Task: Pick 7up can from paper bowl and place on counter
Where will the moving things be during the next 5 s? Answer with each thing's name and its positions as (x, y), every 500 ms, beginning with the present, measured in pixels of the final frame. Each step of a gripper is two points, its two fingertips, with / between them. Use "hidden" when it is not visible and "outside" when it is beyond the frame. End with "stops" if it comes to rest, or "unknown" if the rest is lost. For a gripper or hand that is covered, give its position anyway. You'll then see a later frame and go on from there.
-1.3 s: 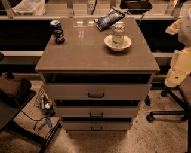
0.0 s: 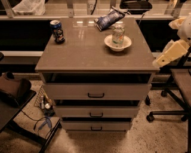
7up can: (118, 36) (118, 36) (118, 36) (118, 36) (118, 36) (118, 36) (118, 36) (118, 36) (119, 35) (117, 36) (112, 32)
robot gripper: (155, 64)/(158, 58) (148, 53)/(152, 48) (146, 48)/(150, 43) (144, 48)/(148, 43) (135, 45)/(139, 41) (125, 43)/(129, 39) (119, 41)/(124, 37) (115, 38)/(120, 34) (114, 34)/(118, 28) (112, 35)/(116, 29) (106, 32)/(111, 25)

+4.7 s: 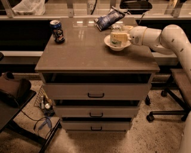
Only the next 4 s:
7up can: (116, 36) (109, 31) (102, 27) (99, 24) (96, 22) (89, 29) (83, 36) (77, 42) (75, 45)
white paper bowl: (117, 42) (113, 41) (110, 40) (109, 40) (109, 40) hidden hidden hidden hidden
robot gripper: (111, 35)/(116, 29) (103, 30)/(109, 23) (95, 26)/(101, 20) (93, 23)/(98, 16) (90, 22)/(96, 15) (83, 28)/(89, 21) (76, 35)/(82, 27) (71, 40)/(76, 32) (69, 43)/(74, 35)

